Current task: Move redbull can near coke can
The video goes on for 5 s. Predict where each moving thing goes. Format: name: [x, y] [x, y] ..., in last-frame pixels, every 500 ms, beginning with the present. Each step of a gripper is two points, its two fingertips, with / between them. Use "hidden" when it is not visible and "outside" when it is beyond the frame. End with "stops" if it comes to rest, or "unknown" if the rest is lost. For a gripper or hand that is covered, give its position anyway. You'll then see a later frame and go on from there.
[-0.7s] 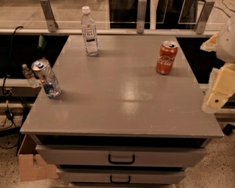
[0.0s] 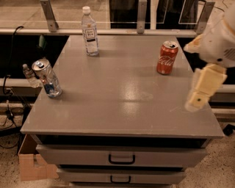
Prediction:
silver and blue Red Bull can: [47, 78] [47, 78] [47, 78] [47, 78] [47, 78] [47, 78] [47, 78] [46, 79] [50, 75] [61, 64] [68, 58]
robot gripper: [190, 108]/[185, 48] [167, 106]/[161, 49] [144, 104]/[138, 49] [117, 104]/[111, 52] [89, 103]/[85, 55] [68, 101]/[67, 56] [54, 99]/[57, 57] [41, 91]/[48, 68] [42, 82]/[50, 66] [53, 69]/[62, 55] [60, 63]/[69, 49]

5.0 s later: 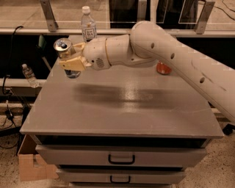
silver and blue Red Bull can: [68, 58] [83, 57] [110, 54] [143, 48] [173, 47] [191, 50] [189, 54] [188, 57] [186, 61] [183, 63] [182, 64]
robot gripper: [60, 63]/[69, 49] [75, 61]/[85, 48] [101, 57]/[112, 45] [134, 51]/[147, 40] [164, 50]/[178, 40] [181, 52]/[196, 43] [181, 56]/[195, 47] [180, 59]/[194, 51] [178, 62]/[191, 55] [174, 67]/[188, 56] [170, 75]/[187, 52]

